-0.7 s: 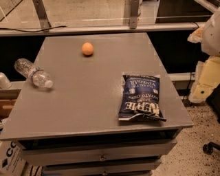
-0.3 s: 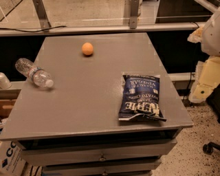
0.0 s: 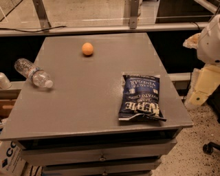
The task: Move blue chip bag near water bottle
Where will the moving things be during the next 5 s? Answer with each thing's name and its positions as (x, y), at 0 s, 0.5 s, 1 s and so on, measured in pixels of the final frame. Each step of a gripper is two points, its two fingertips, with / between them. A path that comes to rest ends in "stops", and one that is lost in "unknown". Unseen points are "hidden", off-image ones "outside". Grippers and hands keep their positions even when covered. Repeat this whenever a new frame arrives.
blue chip bag: (141, 97) (141, 97) (141, 97) (141, 97) (141, 98) (140, 98) (139, 97) (125, 90) (98, 85) (77, 84) (75, 79)
robot gripper: (184, 45)/(188, 107) (172, 58)/(175, 120) (162, 67)/(165, 129) (153, 72)/(155, 132) (144, 81)/(145, 128) (137, 91)/(138, 118) (134, 96)/(135, 107) (123, 80)/(123, 91) (94, 75)/(94, 86) (73, 74)/(72, 86) (71, 69)/(71, 81)

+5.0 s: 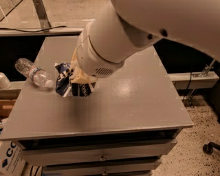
blue chip bag: (75, 79) (75, 73) (72, 73) (69, 74) (68, 75) (68, 77) (69, 78) (70, 80) stops
robot gripper: (71, 69)/(71, 81) (70, 63)/(71, 75) (68, 63)/(70, 75) (65, 66)/(67, 76) (65, 67)/(66, 78) (65, 69)/(67, 79) (67, 72)/(68, 82) (65, 64)/(72, 92) (64, 57)/(76, 102) (73, 48)/(83, 104) (99, 39)/(101, 96)

